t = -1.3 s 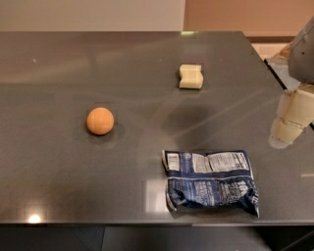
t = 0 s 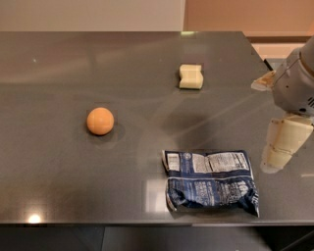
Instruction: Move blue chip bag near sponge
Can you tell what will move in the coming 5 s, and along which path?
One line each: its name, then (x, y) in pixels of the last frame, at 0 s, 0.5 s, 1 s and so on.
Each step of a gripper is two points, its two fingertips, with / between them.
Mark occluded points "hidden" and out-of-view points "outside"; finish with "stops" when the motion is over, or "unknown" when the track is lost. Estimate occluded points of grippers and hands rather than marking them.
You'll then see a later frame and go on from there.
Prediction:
blue chip bag: (211, 180) (211, 180) (211, 180) (211, 180) (211, 180) (211, 180) (210, 177) (211, 164) (215, 141) (217, 107) (219, 84)
robot gripper: (268, 170)/(253, 86) (257, 188)/(237, 105) (251, 203)/(228, 119) (250, 212)/(224, 127) (248, 221)/(220, 136) (241, 212)/(218, 142) (234, 196)/(218, 151) (234, 173)/(225, 146) (234, 143)/(229, 124) (234, 110)/(232, 93) (233, 89)/(234, 75)

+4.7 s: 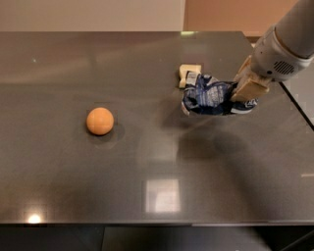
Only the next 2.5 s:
blue chip bag: (218, 95) (219, 81) (219, 73) (218, 70) (215, 78) (211, 87)
robot gripper: (234, 99)/(233, 82) (232, 87)/(233, 73) (229, 79)/(232, 69) (227, 75)/(230, 66) (221, 82)/(232, 66) (215, 88)/(235, 66)

